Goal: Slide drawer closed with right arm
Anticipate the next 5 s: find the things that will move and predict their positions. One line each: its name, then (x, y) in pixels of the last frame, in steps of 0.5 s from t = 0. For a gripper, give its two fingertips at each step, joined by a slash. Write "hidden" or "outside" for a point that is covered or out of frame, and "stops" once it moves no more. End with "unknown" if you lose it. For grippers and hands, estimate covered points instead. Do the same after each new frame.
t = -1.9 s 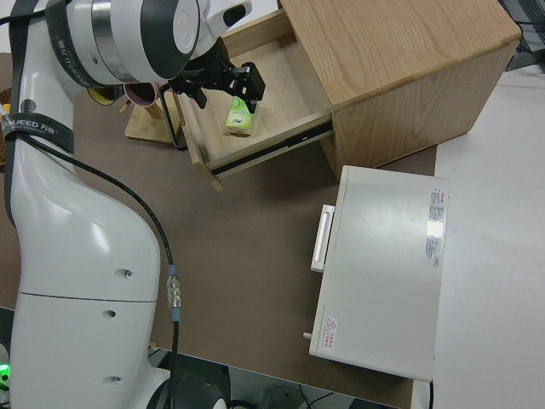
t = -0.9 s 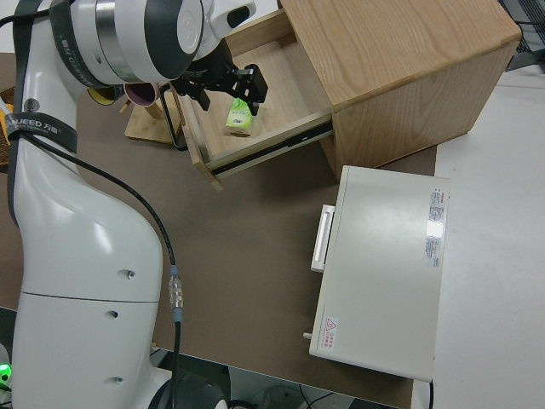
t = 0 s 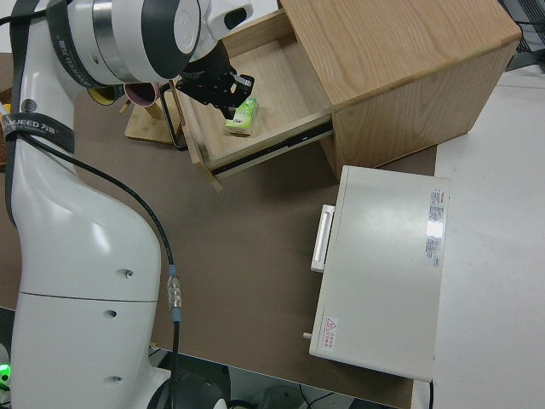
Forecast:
wooden drawer with black handle: (249, 100) (249, 100) (249, 100) (249, 100) (249, 100) (249, 100) (251, 99) (253, 98) (264, 94) (281, 87) (299, 80)
green juice carton: (242, 116) (242, 116) (242, 116) (242, 116) (242, 116) (242, 116) (244, 115) (246, 114) (256, 109) (274, 102) (292, 95)
black robot gripper: (228, 118)/(232, 118) (185, 116)/(188, 117) (141, 114)/(144, 115) (136, 123)/(139, 123) (136, 133)/(140, 132) (137, 142)/(141, 141) (151, 139)/(155, 137) (166, 134)/(170, 133) (182, 128)/(186, 126) (199, 120)/(203, 118) (216, 113)/(220, 110)

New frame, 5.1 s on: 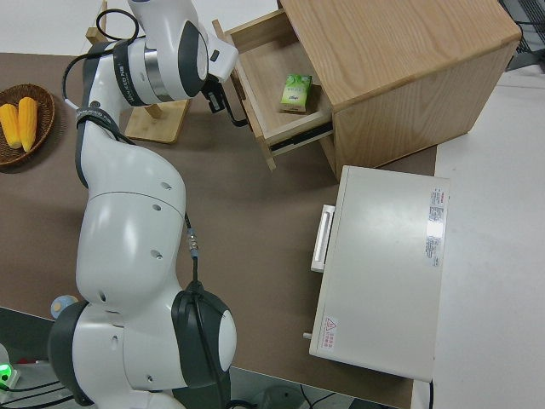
wooden drawer with black handle: (303, 78) (326, 69) (349, 61) (363, 55) (371, 52) stops
black robot gripper: (221, 111)/(225, 108) (246, 109)/(250, 107) (269, 108)/(275, 106) (285, 110)/(290, 107) (293, 112)/(298, 109) (289, 112)/(294, 109) (277, 111)/(283, 108) (265, 110)/(270, 107) (246, 110)/(250, 109) (231, 111)/(234, 111) (229, 116)/(234, 117)

